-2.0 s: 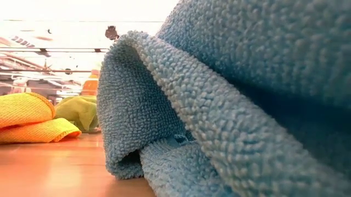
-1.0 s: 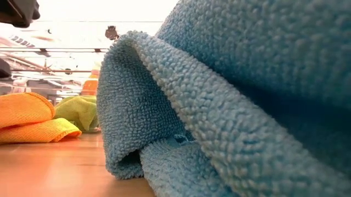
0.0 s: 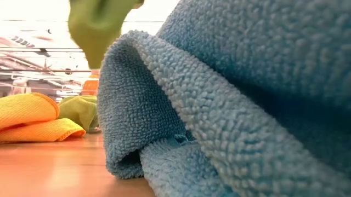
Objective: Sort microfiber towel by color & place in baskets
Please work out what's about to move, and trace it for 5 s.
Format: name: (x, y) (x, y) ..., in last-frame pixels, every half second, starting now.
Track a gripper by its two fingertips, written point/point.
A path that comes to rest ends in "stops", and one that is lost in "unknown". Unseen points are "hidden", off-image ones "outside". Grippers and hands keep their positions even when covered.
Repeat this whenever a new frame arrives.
green microfiber towel: (101, 25) (151, 25) (166, 15) hidden hidden hidden hidden hidden hidden hidden hidden
robot's left gripper: outside (176, 4)/(177, 4) outside outside outside outside outside outside outside outside (212, 16)/(234, 9)
robot's right gripper: (243, 21)/(231, 32) (238, 25)/(226, 35) (228, 31)/(214, 30) outside outside outside outside (216, 0)/(216, 0) outside (214, 3)/(214, 3) (214, 3)/(214, 3)

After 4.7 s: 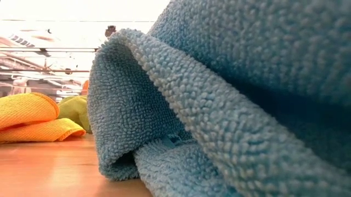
green microfiber towel: hidden hidden hidden (167, 22) (81, 41) (36, 66) (31, 81) (33, 85) (34, 90) (35, 92) (40, 103)
robot's left gripper: outside (220, 21)/(241, 14) (230, 16)/(236, 14) (182, 10)/(182, 10) (87, 31)/(87, 31) (47, 68)/(47, 68) (33, 82)/(33, 83) (23, 81)/(16, 86) (35, 61)/(29, 63) (64, 69)/(58, 71) (49, 94)/(48, 94)
robot's right gripper: (214, 3)/(214, 3) (215, 2)/(215, 2) outside (215, 18)/(215, 14) (216, 23)/(216, 18) (216, 23)/(216, 18) (215, 23)/(216, 18) (215, 23)/(216, 19) stops

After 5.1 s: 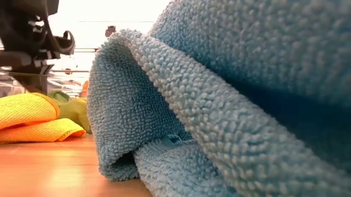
green microfiber towel: (42, 106) (43, 105) (43, 105) (44, 103) (49, 89) (50, 94) (49, 96) (48, 98) (45, 101) (42, 102) (41, 104)
robot's left gripper: (44, 100)/(43, 101) (41, 100)/(41, 100) (55, 84)/(55, 85) (42, 95)/(42, 96) (68, 58)/(68, 58) (56, 71)/(55, 70) (46, 68)/(48, 68) (59, 61)/(61, 62) (38, 98)/(38, 98) (50, 70)/(50, 71) (52, 83)/(53, 84)
robot's right gripper: (215, 26)/(215, 21) (215, 26)/(215, 21) (215, 26)/(215, 21) (215, 26)/(215, 21) (216, 34)/(216, 30) (217, 39)/(217, 36) (217, 45)/(217, 42) (216, 46)/(217, 43) (216, 46)/(217, 43) (217, 47)/(217, 44) (217, 49)/(217, 46)

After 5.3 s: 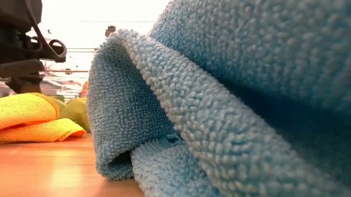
robot's left gripper: (39, 111)/(39, 111) (43, 91)/(43, 92) (84, 54)/(84, 54) (118, 33)/(118, 33) (124, 38)/(125, 38) (137, 40)/(137, 41) (138, 42)/(139, 42) stops
robot's right gripper: (217, 50)/(218, 46) (218, 51)/(218, 47) (221, 46)/(223, 42) (246, 54)/(247, 54) (269, 98)/(271, 96) (270, 114)/(277, 108) (275, 110)/(283, 103) (290, 116)/(291, 114) (278, 99)/(279, 99) (260, 97)/(263, 97) (272, 96)/(276, 94)

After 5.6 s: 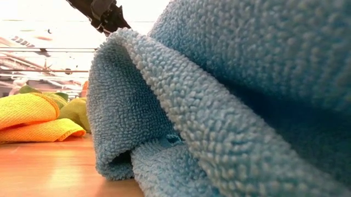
robot's left gripper: (139, 41)/(139, 41) (140, 41)/(140, 41) (140, 41)/(140, 41) (140, 41)/(140, 41) (140, 40)/(140, 40) (140, 40)/(140, 40) (141, 39)/(141, 39) (141, 39)/(141, 39) (141, 39)/(141, 39) (149, 32)/(150, 32) (185, 6)/(187, 1)
robot's right gripper: (293, 117)/(294, 111) (279, 119)/(280, 116) (263, 102)/(263, 102) (241, 98)/(241, 98) (235, 111)/(238, 110) (251, 84)/(256, 83) (249, 111)/(256, 110) (256, 139)/(263, 134) (252, 141)/(255, 139) (250, 110)/(250, 110) (240, 66)/(240, 66)

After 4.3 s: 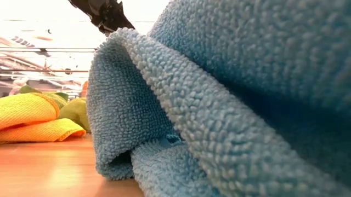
robot's left gripper: (141, 39)/(141, 39) (174, 14)/(175, 13) (195, 3)/outside (225, 15)/(242, 11) (221, 27)/(234, 33) (219, 41)/(229, 48) (224, 37)/(225, 38) (208, 15)/(210, 15) (205, 12)/(206, 13) (205, 11)/(206, 12) outside
robot's right gripper: (257, 135)/(257, 135) (239, 74)/(240, 74) (239, 65)/(239, 65) (232, 58)/(232, 57) (237, 56)/(237, 56) (240, 55)/(240, 55) (240, 55)/(239, 54) (241, 56)/(241, 55) (241, 57)/(243, 57) (230, 46)/(236, 48) (220, 43)/(229, 46)

